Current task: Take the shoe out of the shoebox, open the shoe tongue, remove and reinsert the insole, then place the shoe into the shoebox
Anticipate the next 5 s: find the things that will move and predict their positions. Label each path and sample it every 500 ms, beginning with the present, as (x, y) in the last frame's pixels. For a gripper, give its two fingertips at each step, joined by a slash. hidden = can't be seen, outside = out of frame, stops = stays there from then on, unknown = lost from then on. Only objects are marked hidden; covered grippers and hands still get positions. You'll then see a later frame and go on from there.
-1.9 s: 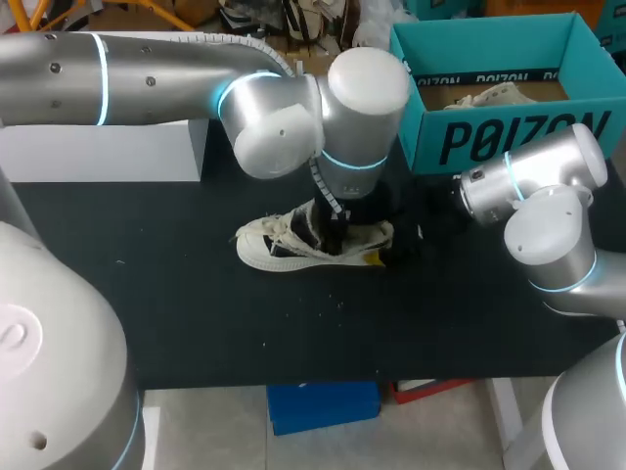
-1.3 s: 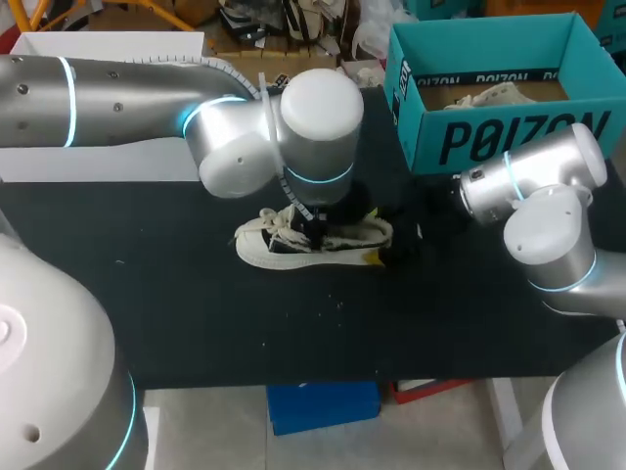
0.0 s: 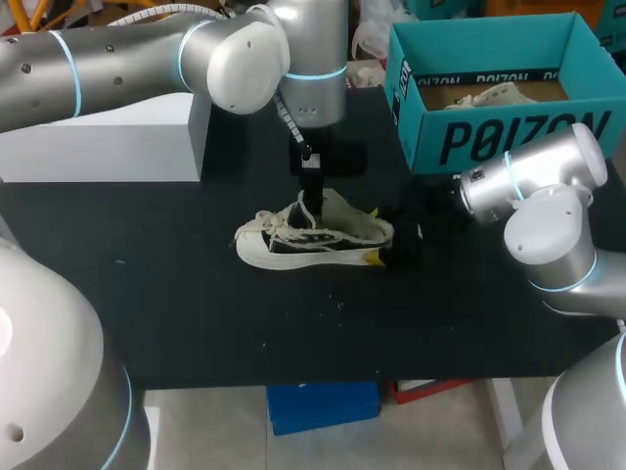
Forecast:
robot's left gripper: (320, 220)/(320, 220) (321, 221)/(321, 221) (320, 221)/(320, 221) (326, 216)/(326, 216) (330, 230)/(330, 230) (329, 246)/(329, 246) (330, 244)/(331, 250) (323, 238)/(331, 261) (320, 241)/(325, 256) (318, 238)/(323, 253) (318, 237)/(321, 245)

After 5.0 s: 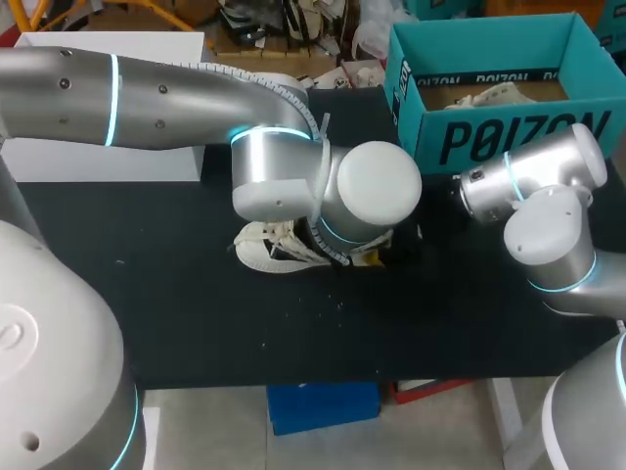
white and blue insole: hidden hidden hidden (321, 239) (325, 238) (328, 238) (335, 238) (343, 227) (352, 209) (361, 191) (366, 176)
robot's left gripper: (318, 237)/(321, 245) (324, 243)/(324, 244) (324, 234)/(324, 236) (328, 236)/(328, 237) (341, 229)/(345, 249) (351, 225)/(353, 241) (361, 238)/(362, 241) (375, 234)/(375, 237) (387, 182)/(386, 185) (371, 171)/(370, 174) (374, 136)/(374, 139)

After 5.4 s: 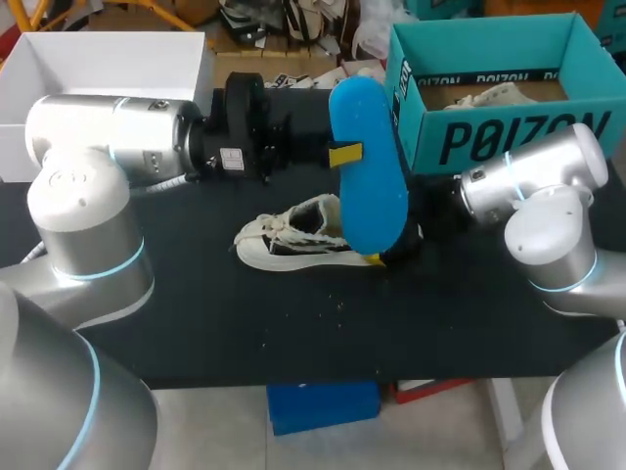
white and blue insole: (370, 164) (362, 158) (354, 152) (348, 147) stops
robot's left gripper: (366, 141)/(365, 143) (360, 126)/(359, 127) (343, 109)/(342, 110) stops
robot's right gripper: (366, 257)/(367, 228) (366, 257)/(367, 228) (366, 257)/(367, 228) (372, 258)/(371, 222) (384, 252)/(379, 215) (374, 256)/(368, 219) (372, 259)/(367, 222) (361, 257)/(356, 221) (360, 255)/(353, 216) (364, 259)/(357, 221) (369, 264)/(364, 227)

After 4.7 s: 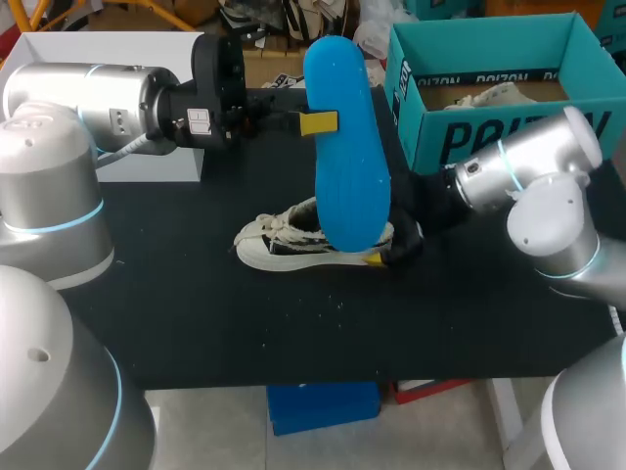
black and white canvas sneaker: (314, 237) (314, 237) (314, 237) (314, 237) (314, 237) (314, 237) (314, 237) (314, 239) (316, 238) (335, 204) (339, 187)
robot's right gripper: (367, 261)/(361, 223) (371, 265)/(365, 228) (374, 257)/(367, 220) (368, 238)/(360, 203) (358, 227)/(352, 202) (342, 226)/(336, 202) (330, 227)/(325, 206) (324, 223)/(323, 221) (324, 223)/(323, 221) (344, 181)/(345, 179) (353, 167)/(354, 166)

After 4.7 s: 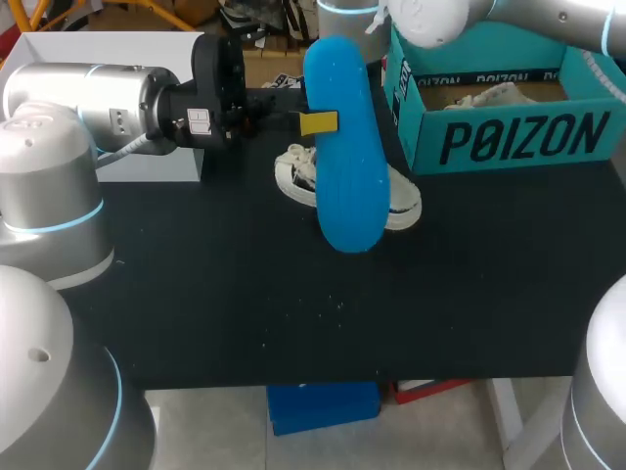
black and white canvas sneaker: (345, 184) (334, 188) (323, 193) (323, 209) (324, 215) stops
white and blue insole: (347, 147) (347, 147) (347, 147) (347, 147) (347, 147) (347, 147) (347, 147) (348, 148) (352, 160) (355, 190) (358, 232)
robot's left gripper: (341, 112)/(340, 113) (341, 112)/(340, 113) (341, 112)/(340, 113) (341, 112)/(340, 113) (341, 112)/(340, 113) (341, 112)/(340, 113) (341, 112)/(340, 113) (341, 112)/(340, 113) (341, 112)/(340, 113) (365, 194)/(364, 197) (372, 205)/(371, 209)
robot's right gripper: (354, 166)/(355, 164) (348, 169)/(350, 168) (339, 180)/(341, 180) (331, 199)/(335, 199) (323, 196)/(362, 197) (322, 170)/(367, 178) (333, 160)/(369, 177) (343, 142)/(368, 170) (346, 132)/(364, 164) stops

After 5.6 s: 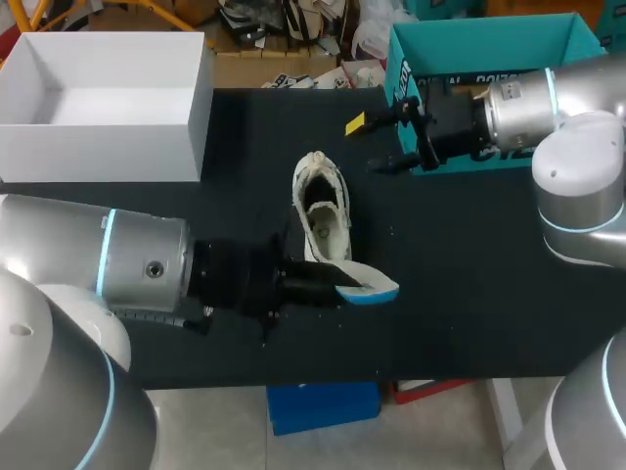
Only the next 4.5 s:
white and blue insole: (362, 282) (357, 310) (346, 319) (317, 312) (299, 283) (287, 249) (282, 208) (281, 196) stops
robot's left gripper: (365, 280)/(365, 284) (369, 316)/(368, 320) (355, 332)/(354, 335) (327, 333)/(326, 335) (301, 312)/(301, 313) (299, 268)/(298, 269) (293, 226)/(292, 228) (290, 212)/(290, 214) stops
robot's right gripper: (346, 132)/(364, 164) (346, 132)/(364, 164) (346, 132)/(365, 163) (346, 132)/(365, 164) (346, 132)/(365, 164) (346, 132)/(365, 164) (346, 132)/(365, 164) (346, 133)/(364, 164) (328, 155)/(340, 183) (308, 178)/(318, 201)

